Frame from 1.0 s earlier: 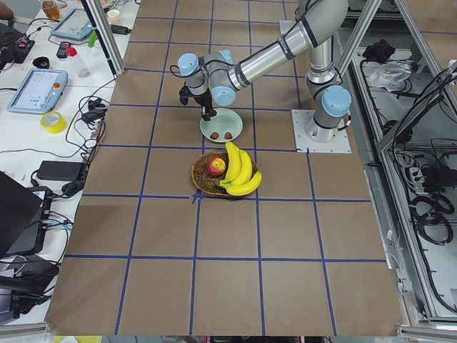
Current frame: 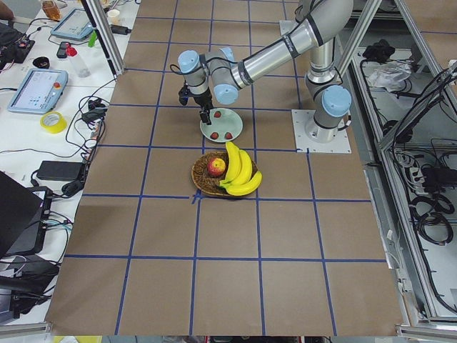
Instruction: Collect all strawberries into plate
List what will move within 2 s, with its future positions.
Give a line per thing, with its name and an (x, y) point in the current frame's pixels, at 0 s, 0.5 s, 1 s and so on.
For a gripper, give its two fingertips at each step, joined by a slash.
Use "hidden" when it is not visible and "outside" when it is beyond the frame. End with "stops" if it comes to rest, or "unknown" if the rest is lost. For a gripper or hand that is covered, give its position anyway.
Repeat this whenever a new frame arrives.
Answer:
robot's left gripper: (210, 125)/(212, 110) (205, 105)/(207, 91) (210, 74)/(212, 62) (217, 58)/(219, 46) (221, 61)/(222, 47)

